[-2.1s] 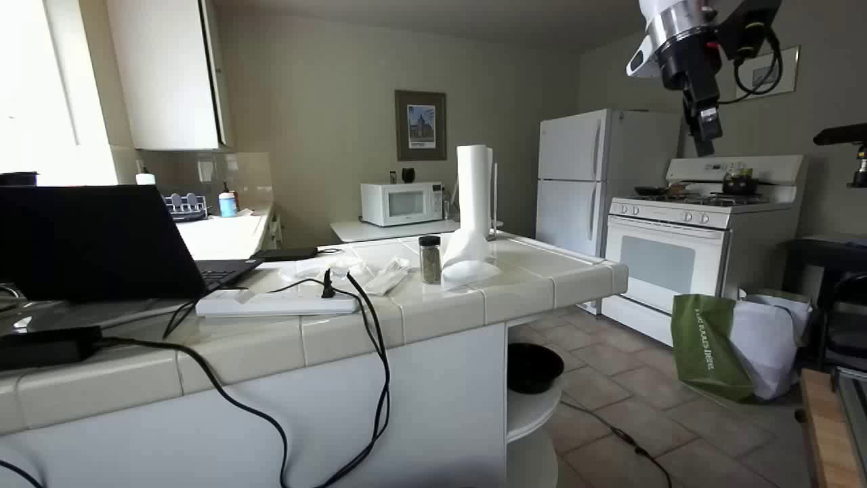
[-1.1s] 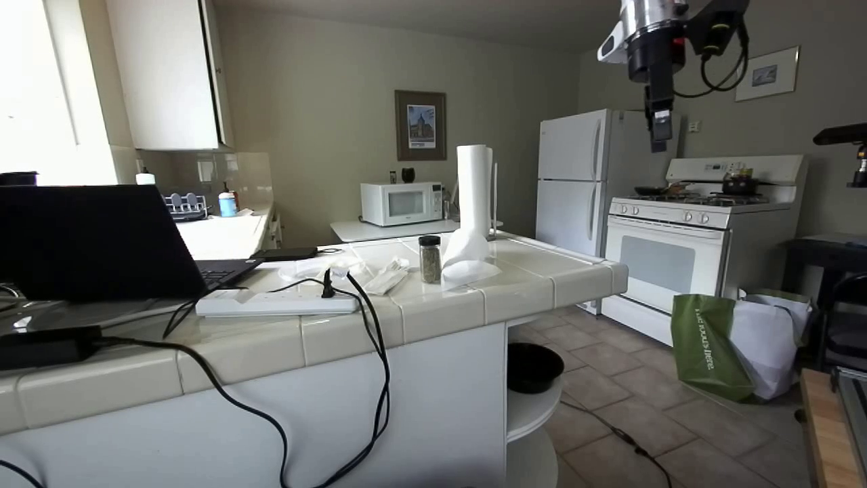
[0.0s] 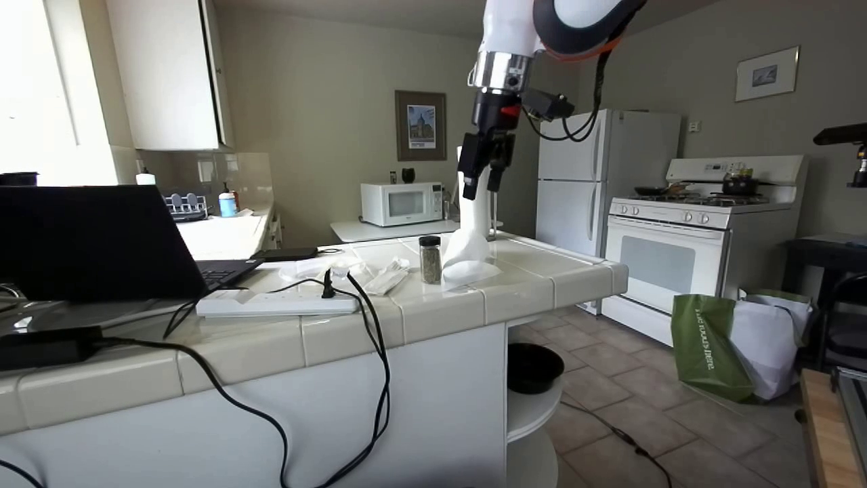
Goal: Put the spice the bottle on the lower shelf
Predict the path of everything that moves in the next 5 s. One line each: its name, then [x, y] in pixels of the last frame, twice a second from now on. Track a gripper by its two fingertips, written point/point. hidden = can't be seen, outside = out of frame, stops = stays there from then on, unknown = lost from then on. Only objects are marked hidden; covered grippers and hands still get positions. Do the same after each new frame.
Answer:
gripper: [491, 191]/[470, 199] [457, 211]/[430, 222] [450, 216]/[421, 226] [449, 217]/[420, 227] [449, 227]/[420, 236] [452, 239]/[422, 248] [452, 240]/[422, 250] [451, 240]/[419, 250] [448, 241]/[415, 250] [448, 241]/[414, 250] [442, 248]/[417, 255]

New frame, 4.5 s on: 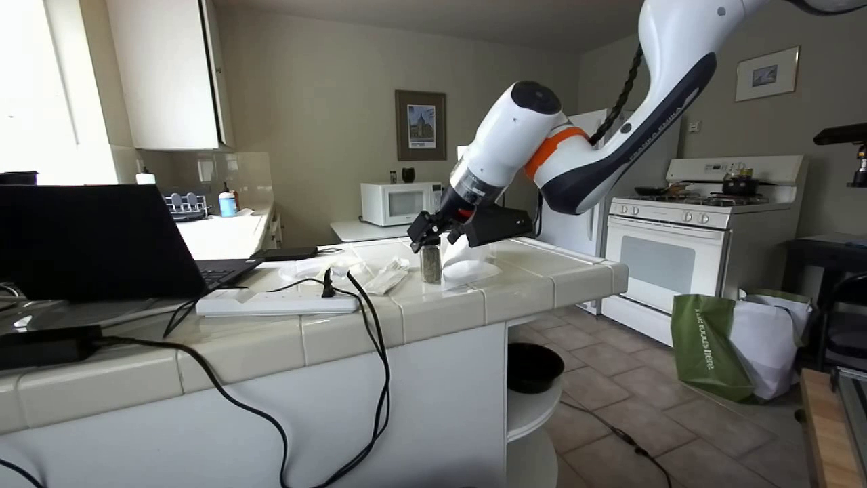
glass spice bottle with black lid: [429, 260] [429, 260] [429, 259] [429, 258] [441, 255] [461, 244] [481, 231] [518, 222] [569, 242] [600, 289] [617, 332]
gripper: [448, 242]/[414, 250] [441, 249]/[418, 255] [439, 247]/[415, 254] [433, 248]/[415, 252] [446, 245]/[427, 249] [453, 226]/[433, 229] [473, 218]/[453, 221] [523, 211]/[503, 216] [575, 224]/[554, 231] [608, 281]/[584, 289] [622, 315]/[596, 322]

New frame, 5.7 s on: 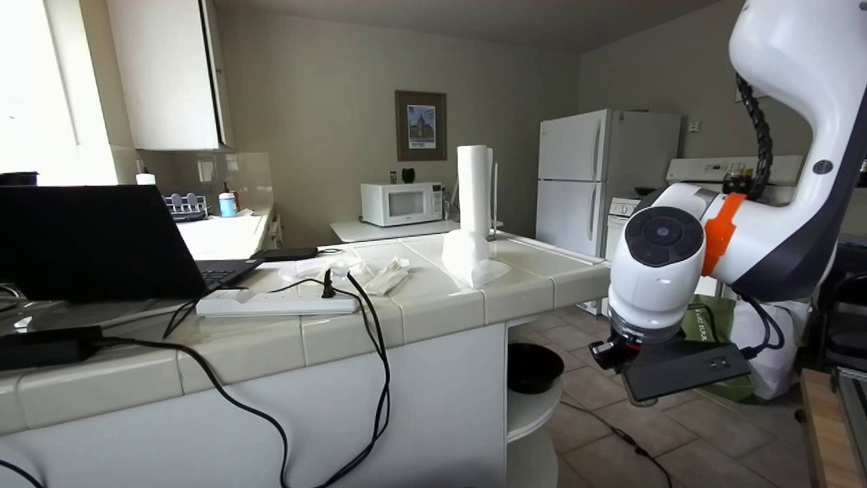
glass spice bottle with black lid: [634, 380] [627, 382] [614, 384] hidden hidden hidden [530, 404] [529, 402] stops
gripper: [641, 359]/[615, 366] [638, 362]/[613, 369] [610, 370]/[585, 377] [593, 392]/[569, 397] [564, 393]/[542, 394] [538, 386]/[517, 387] [535, 389]/[514, 393] [530, 385]/[512, 392] [528, 383]/[513, 392] [531, 380]/[514, 390] [537, 376]/[511, 390]

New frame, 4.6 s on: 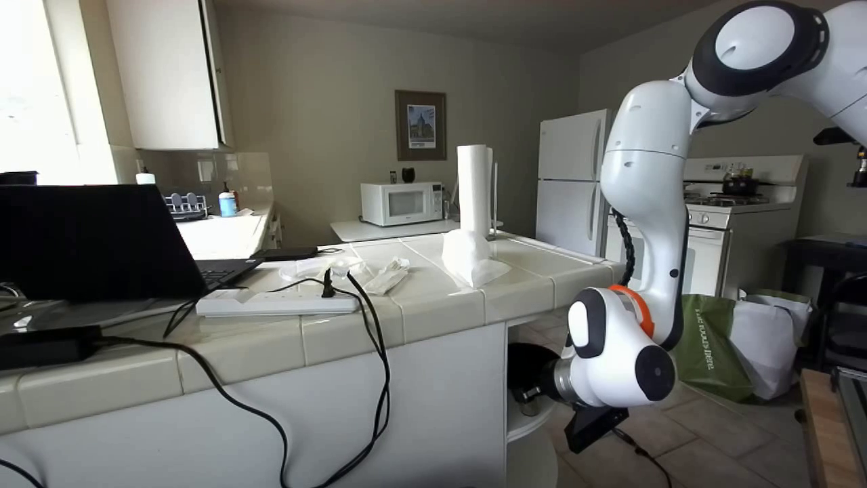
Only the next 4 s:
gripper: [533, 379]/[513, 390] [540, 375]/[511, 391] [550, 392]/[520, 408] [575, 411]/[542, 426] [602, 409]/[566, 425] [627, 390]/[588, 404] [605, 338]/[565, 345] [585, 298]/[547, 300] [582, 236]/[548, 234]

